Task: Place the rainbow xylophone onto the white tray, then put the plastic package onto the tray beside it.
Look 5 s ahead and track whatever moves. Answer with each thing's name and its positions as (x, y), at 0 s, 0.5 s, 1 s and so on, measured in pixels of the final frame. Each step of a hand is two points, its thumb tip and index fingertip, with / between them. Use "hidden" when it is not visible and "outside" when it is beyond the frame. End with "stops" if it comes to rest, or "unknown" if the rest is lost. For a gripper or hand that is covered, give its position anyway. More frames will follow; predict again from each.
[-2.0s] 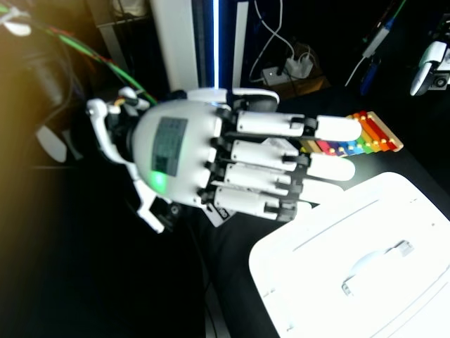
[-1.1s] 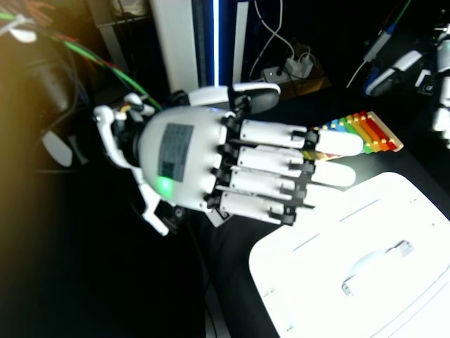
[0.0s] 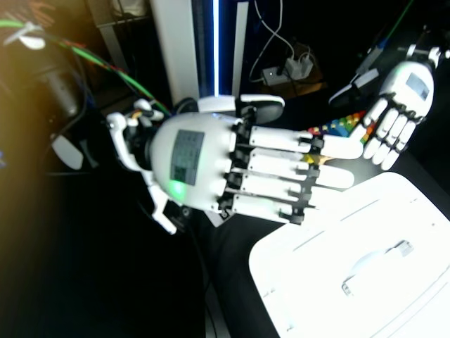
rainbow xylophone: (349, 138) (349, 138) (349, 138) (349, 138) (349, 138) (349, 136) (349, 135) (351, 136) (353, 135) (368, 131) (388, 126)
right robot hand: (330, 103)/(352, 140) (322, 99)/(345, 147) (315, 97)/(336, 153) (314, 95)/(332, 155) (315, 99)/(335, 161) (316, 100)/(335, 161) (317, 111)/(335, 161) (319, 117)/(340, 156) (320, 118)/(340, 154) (337, 114)/(353, 152) (357, 103)/(373, 146)

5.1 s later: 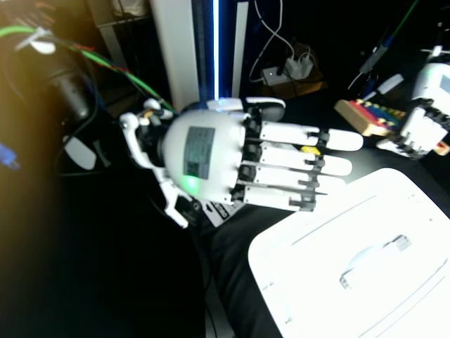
rainbow xylophone: (392, 125) (417, 150) (432, 177) (438, 203) (438, 224) (420, 234) (409, 234) (403, 237) stops
left robot hand: (284, 107)/(363, 142) (286, 110)/(364, 141) (287, 110)/(366, 137) (290, 112)/(368, 137) (293, 109)/(371, 134) (294, 103)/(374, 127) (292, 99)/(372, 126) (292, 94)/(373, 124) (290, 90)/(373, 119) (288, 85)/(374, 113) (286, 80)/(375, 107)
right robot hand: (361, 101)/(378, 144) (382, 130)/(417, 177) (386, 162)/(439, 215) (386, 185)/(449, 241) (388, 203)/(448, 264) (375, 212)/(441, 273) (367, 211)/(425, 277) (363, 215)/(415, 287) (363, 207)/(424, 280) (364, 196)/(437, 269) (365, 185)/(449, 257)

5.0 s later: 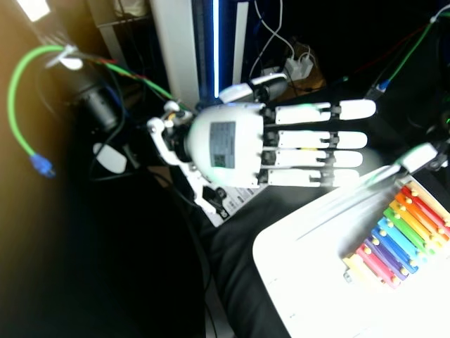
plastic package: (247, 177) (247, 177) (247, 177) (247, 177) (247, 177) (247, 176) (245, 174) (244, 175) (244, 176) (241, 173) (236, 174)
left robot hand: (286, 80)/(375, 107) (274, 83)/(361, 118) (262, 88)/(347, 129) (256, 96)/(338, 139) (258, 101)/(329, 150) (257, 112)/(322, 159) (253, 121)/(317, 161) (250, 136)/(307, 160) (252, 150)/(294, 159) (251, 153)/(290, 157) (248, 157)/(286, 161)
right robot hand: (365, 185)/(449, 257) (376, 158)/(449, 220) (388, 136)/(449, 188) (401, 133)/(449, 178) (401, 124)/(449, 172) (393, 122)/(449, 169) (389, 124)/(449, 169) stops

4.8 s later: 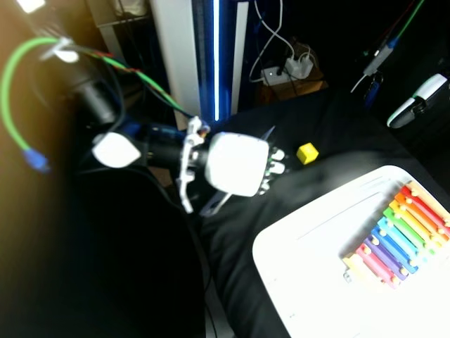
plastic package: (238, 173) (233, 177) (243, 176) (255, 187) (273, 189) (294, 195) (311, 203) (329, 212) (341, 221) (332, 233) (336, 248)
white tray: (377, 258) (377, 258) (377, 258) (377, 258) (377, 258) (377, 258) (377, 258) (378, 259) (377, 260) (373, 266) (372, 268)
left robot hand: (250, 155)/(287, 158) (246, 159)/(285, 165) (258, 156)/(299, 163) (273, 162)/(315, 169) (294, 163)/(330, 169) (311, 168)/(348, 173) (330, 175)/(364, 181) (348, 182)/(381, 189) (360, 190)/(391, 199) (350, 205)/(376, 218) (346, 201)/(386, 231)
right robot hand: (388, 125)/(449, 170) (387, 127)/(449, 172) (386, 128)/(449, 172) (385, 130)/(449, 173) (381, 130)/(449, 173) (382, 131)/(449, 173) (381, 131)/(449, 173) (381, 130)/(449, 173) (380, 130)/(449, 172) stops

